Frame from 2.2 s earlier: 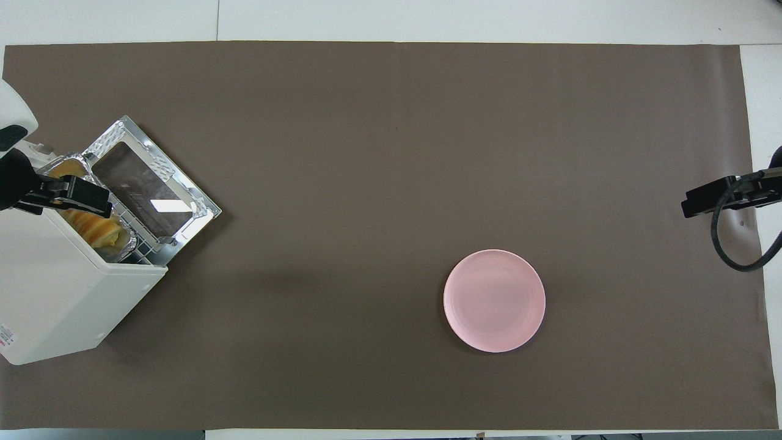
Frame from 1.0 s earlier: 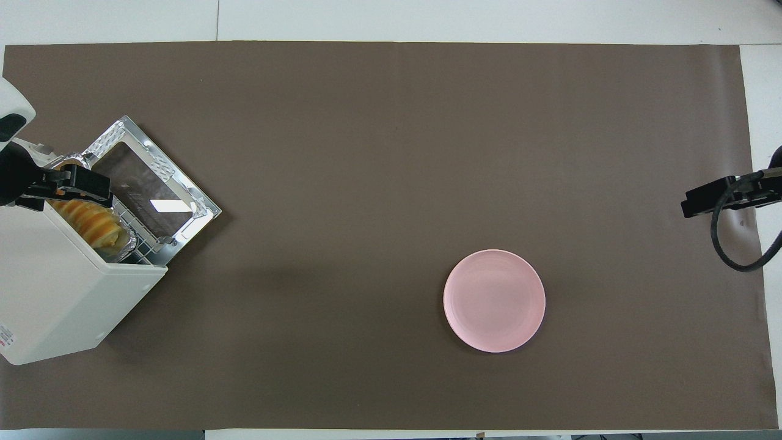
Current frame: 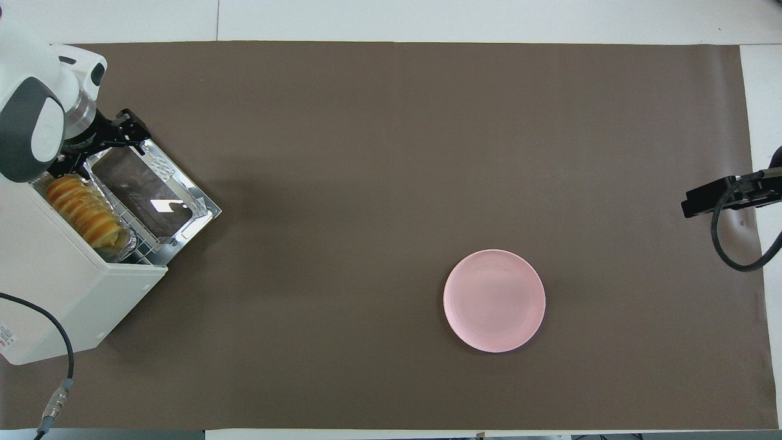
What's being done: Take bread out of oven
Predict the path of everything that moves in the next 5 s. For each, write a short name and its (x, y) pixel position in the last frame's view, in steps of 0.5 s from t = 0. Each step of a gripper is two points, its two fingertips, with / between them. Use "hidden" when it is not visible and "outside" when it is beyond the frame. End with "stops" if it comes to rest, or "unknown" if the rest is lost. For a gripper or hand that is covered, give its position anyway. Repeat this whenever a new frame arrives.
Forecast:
foil tray: (81, 213) (81, 213) (81, 213) (91, 210) (153, 178) (278, 199) (340, 211) (346, 215) stops
golden ridged bread loaf: (84, 211) (84, 211) (84, 211) (93, 206) (164, 164) (286, 188) (348, 202) (353, 208) stops
robot's left gripper: (135, 149)/(84, 172) (141, 168)/(92, 191) (152, 180)/(106, 201) (135, 194)/(124, 199) (178, 159)/(177, 159) (338, 191)/(337, 191) (376, 218)/(375, 218) (387, 210)/(359, 210) (256, 153)/(201, 166) (82, 181)/(15, 196) (82, 210)/(14, 223)
robot's right gripper: (756, 199)/(689, 209) (756, 199)/(689, 209) (756, 199)/(689, 209) (756, 199)/(690, 209) (756, 199)/(690, 209) (757, 199)/(690, 209) (762, 200)/(695, 209) (754, 205)/(688, 214) (654, 202)/(590, 207) (516, 195)/(461, 192) (439, 187)/(393, 181)

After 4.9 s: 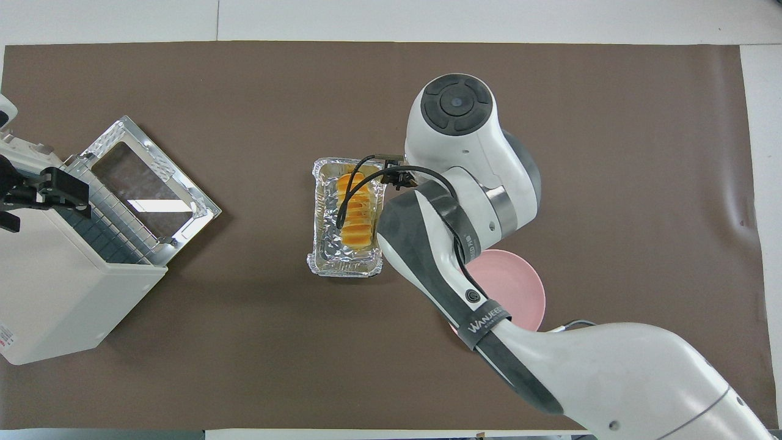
foil tray: (348, 218) (348, 218) (348, 218) (348, 218) (349, 216) (398, 181) (480, 160) (501, 165) stops
golden ridged bread loaf: (354, 210) (354, 210) (354, 210) (354, 210) (354, 210) (406, 175) (486, 154) (505, 159) stops
robot's right gripper: (451, 191)/(403, 185) (424, 184)/(381, 177) (401, 198)/(359, 193) (399, 193)/(373, 190) (382, 188)/(381, 187) (444, 152)/(443, 152) (517, 131)/(516, 131) (531, 137)/(530, 137) (553, 145)/(520, 143) (536, 149)/(492, 147) (524, 162)/(482, 161)

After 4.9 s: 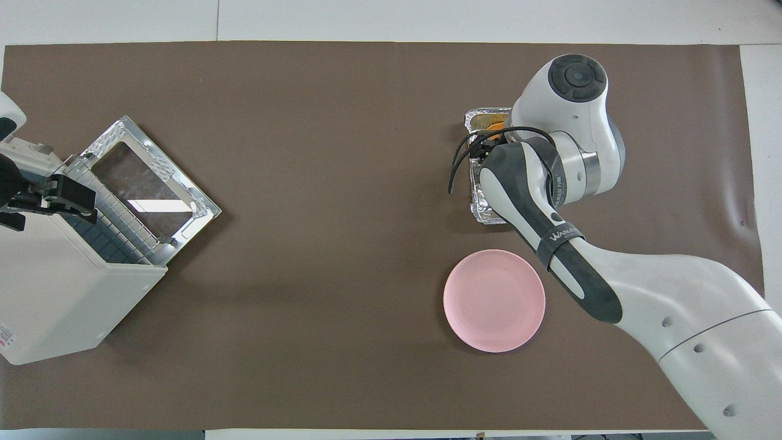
golden ridged bread loaf: (506, 161) (501, 159) (506, 154) (514, 151) (514, 218) (510, 273) (492, 285) (485, 286) stops
robot's right gripper: (526, 160)/(483, 159) (516, 162)/(490, 161) (512, 157)/(503, 156) (521, 155)/(512, 154) (521, 229)/(511, 229) (515, 284)/(506, 283) (492, 288)/(484, 288) (496, 289)/(479, 288) (522, 274)/(474, 270) (640, 209)/(581, 210) (745, 212)/(677, 220)

